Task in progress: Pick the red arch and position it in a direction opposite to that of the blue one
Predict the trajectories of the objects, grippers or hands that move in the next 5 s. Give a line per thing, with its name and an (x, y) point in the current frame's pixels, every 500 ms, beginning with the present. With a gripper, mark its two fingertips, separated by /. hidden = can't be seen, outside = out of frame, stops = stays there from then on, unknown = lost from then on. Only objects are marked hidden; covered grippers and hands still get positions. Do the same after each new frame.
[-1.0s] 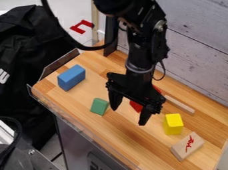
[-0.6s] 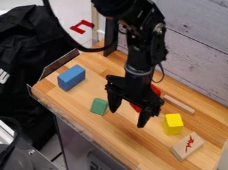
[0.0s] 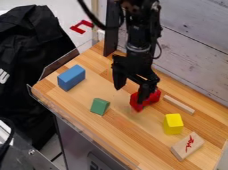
red arch block: (145, 98) (145, 98) (145, 98) (145, 98) (144, 94) (143, 83) (142, 74) (128, 75) (118, 78) (118, 81) (119, 82)
black robot gripper: (118, 89)/(140, 103) (126, 84)/(146, 99) (133, 88)/(152, 104) (135, 94)/(151, 106) (135, 92)/(150, 101) (134, 85)/(151, 88) (133, 80)/(151, 73) (123, 81)/(136, 73) (116, 84)/(126, 75) (116, 88)/(126, 78) (115, 92)/(131, 77)

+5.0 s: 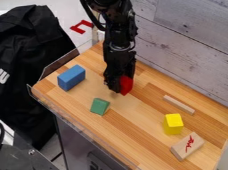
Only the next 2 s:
black robot gripper: (115, 92)/(131, 77) (116, 76)/(133, 61) (116, 61)/(144, 49) (109, 85)/(141, 88) (108, 88)/(130, 105)

